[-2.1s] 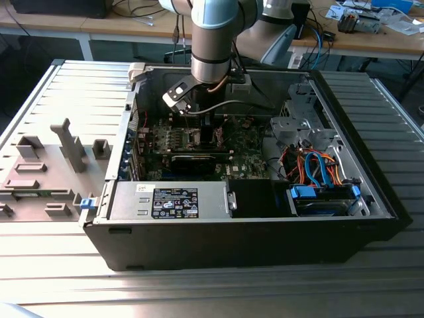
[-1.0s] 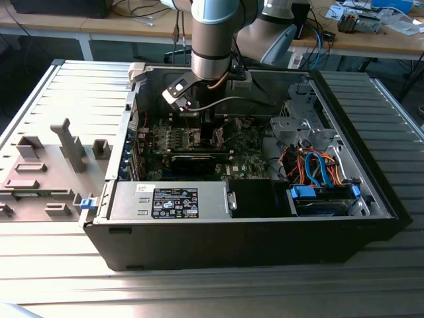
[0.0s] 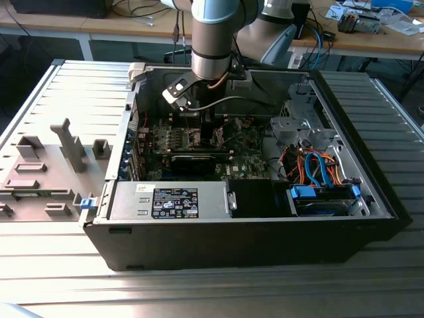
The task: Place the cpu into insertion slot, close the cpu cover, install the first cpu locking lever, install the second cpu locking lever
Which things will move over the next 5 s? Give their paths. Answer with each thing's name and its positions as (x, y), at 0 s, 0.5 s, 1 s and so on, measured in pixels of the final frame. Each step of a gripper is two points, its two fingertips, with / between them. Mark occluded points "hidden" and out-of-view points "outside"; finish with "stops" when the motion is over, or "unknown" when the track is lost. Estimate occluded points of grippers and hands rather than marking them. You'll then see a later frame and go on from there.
gripper: (205, 149)/(204, 132) (205, 150)/(204, 134) (205, 152)/(204, 135) (205, 151)/(204, 135) (205, 151)/(204, 135) (205, 150)/(204, 134) (205, 148)/(204, 132) (205, 143)/(204, 127) (205, 140)/(204, 130) stops

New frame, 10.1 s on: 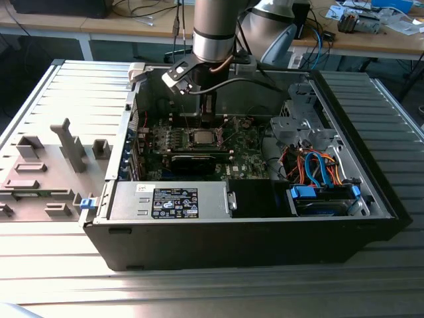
gripper: (205, 131)/(205, 131) (205, 130)/(205, 130) (205, 128)/(205, 128) (205, 127)/(205, 127) (205, 126)/(205, 126) (205, 125)/(205, 125) (205, 124)/(205, 124) (205, 123)/(205, 123) (205, 122)/(205, 122) stops

